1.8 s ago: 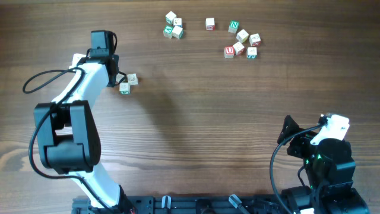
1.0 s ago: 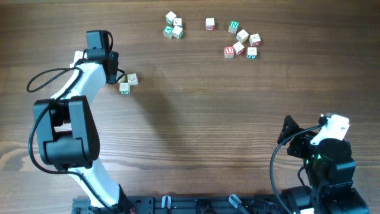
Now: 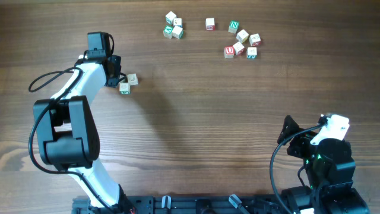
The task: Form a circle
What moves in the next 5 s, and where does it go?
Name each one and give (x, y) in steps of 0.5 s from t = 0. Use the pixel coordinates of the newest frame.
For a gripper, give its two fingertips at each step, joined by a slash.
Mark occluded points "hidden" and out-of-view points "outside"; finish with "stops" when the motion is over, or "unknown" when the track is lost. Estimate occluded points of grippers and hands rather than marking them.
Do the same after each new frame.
robot's left gripper: (113, 73)/(113, 73) (113, 73)/(113, 73) (114, 74)/(114, 74) (113, 73)/(113, 73) (127, 55)/(127, 55) (144, 57)/(144, 57) (140, 70)/(140, 70) (137, 73)/(137, 73) stops

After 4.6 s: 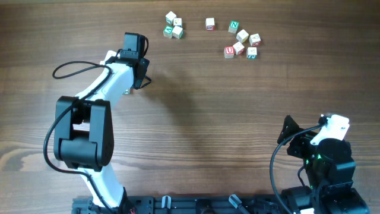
robot's left gripper: (136, 74)/(136, 74) (135, 72)/(136, 72) (133, 72)/(133, 72) (128, 75)/(128, 74) (128, 69)/(128, 69) (117, 72)/(117, 72) stops

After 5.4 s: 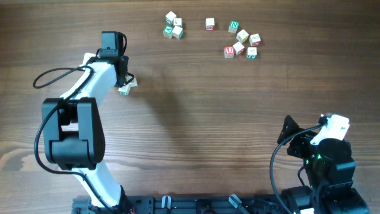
robot's left gripper: (116, 72)/(116, 72) (116, 67)/(116, 67) (118, 58)/(118, 58) (99, 92)/(99, 92) (80, 138)/(91, 125) (70, 139)/(96, 109) (95, 91)/(128, 81) (92, 115)/(123, 108) (90, 118)/(123, 112) (94, 113)/(126, 110) (94, 114)/(127, 111)

